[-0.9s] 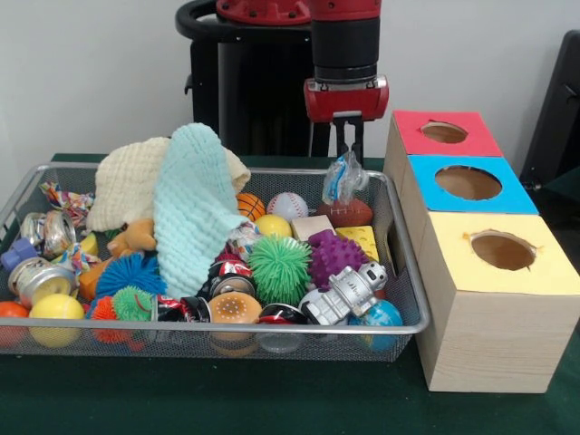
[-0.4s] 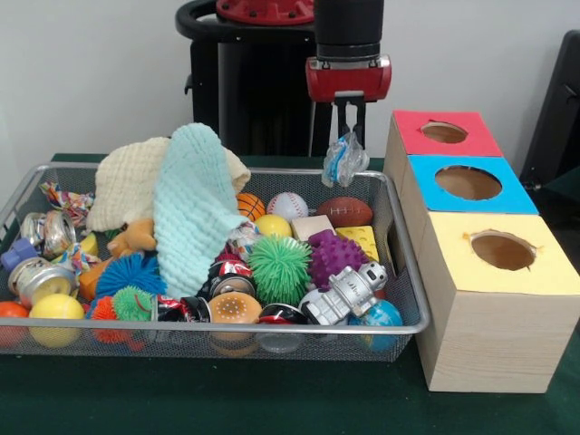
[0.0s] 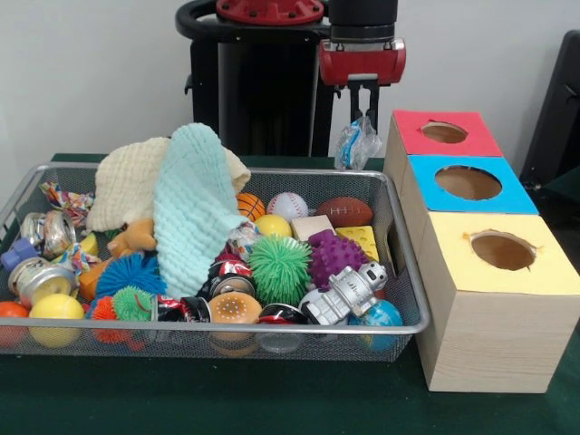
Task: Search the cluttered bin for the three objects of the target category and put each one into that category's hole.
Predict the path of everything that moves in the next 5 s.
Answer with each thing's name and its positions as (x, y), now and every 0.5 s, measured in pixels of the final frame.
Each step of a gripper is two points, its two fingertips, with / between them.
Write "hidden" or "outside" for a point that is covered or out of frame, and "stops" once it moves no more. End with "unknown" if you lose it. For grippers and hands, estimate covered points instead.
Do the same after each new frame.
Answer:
crumpled clear and blue plastic: (357, 145) (381, 127) (402, 121) (407, 122) (416, 120) (426, 117) (435, 114) (441, 115) (447, 120) (443, 120) (450, 124)
gripper: (360, 133)/(360, 133) (383, 115)/(383, 115) (401, 111)/(401, 111) (405, 111)/(405, 111) (411, 109)/(411, 109) (423, 106)/(423, 106) (433, 102)/(433, 102) (439, 102)/(439, 102) (444, 106)/(444, 106) (439, 106)/(439, 106) (447, 107)/(447, 107)

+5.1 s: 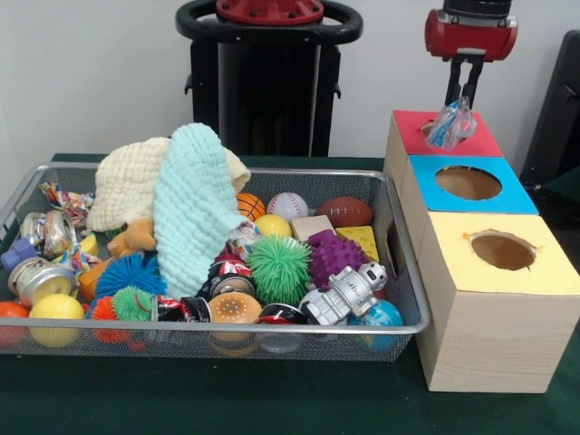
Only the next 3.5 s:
crumpled clear and blue plastic: (452, 125) (463, 126) (471, 127) (472, 143) (517, 166) hidden hidden hidden
gripper: (451, 109)/(451, 109) (462, 110)/(462, 110) (470, 109)/(470, 109) (468, 115)/(454, 114) (475, 116)/(444, 114) (475, 116)/(444, 114) (476, 115)/(445, 113) (453, 122)/(422, 119)

